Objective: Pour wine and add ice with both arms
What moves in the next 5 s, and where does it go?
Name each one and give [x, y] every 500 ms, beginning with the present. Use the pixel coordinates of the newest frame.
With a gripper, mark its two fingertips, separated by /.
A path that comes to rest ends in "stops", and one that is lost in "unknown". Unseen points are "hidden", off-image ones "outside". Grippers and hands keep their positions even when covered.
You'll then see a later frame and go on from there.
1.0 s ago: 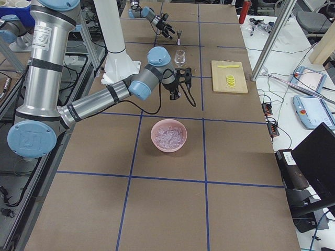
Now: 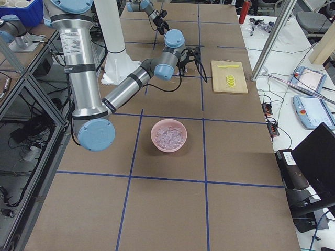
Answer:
clear ice cube: [183, 74] [182, 66] [181, 58] [180, 54] [180, 52] [180, 51] [179, 51] [179, 54] [179, 58] [180, 61] [180, 61]
robot's left gripper: [169, 33]/[166, 38] [165, 32]/[161, 36] [162, 30]/[158, 35] [159, 25]/[155, 30] [165, 15]/[160, 20] [174, 3]/[169, 9] outside/[176, 3] outside/[178, 1] outside outside outside
robot's right gripper: [184, 69]/[184, 72] [186, 62]/[186, 65] [182, 53]/[182, 56] [182, 46]/[181, 49] [182, 45]/[182, 48] [181, 47]/[181, 49] [180, 48]/[180, 50] [181, 46]/[180, 53] [180, 41]/[179, 53] [184, 44]/[182, 55] [193, 57]/[195, 67]

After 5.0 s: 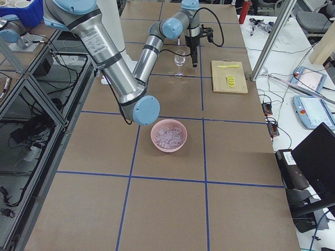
robot's right gripper: [194, 58]/[195, 68] [199, 84]/[205, 95] [201, 116]/[208, 131] [199, 139]/[206, 155] [194, 157]/[200, 175] [192, 159]/[195, 178] stops

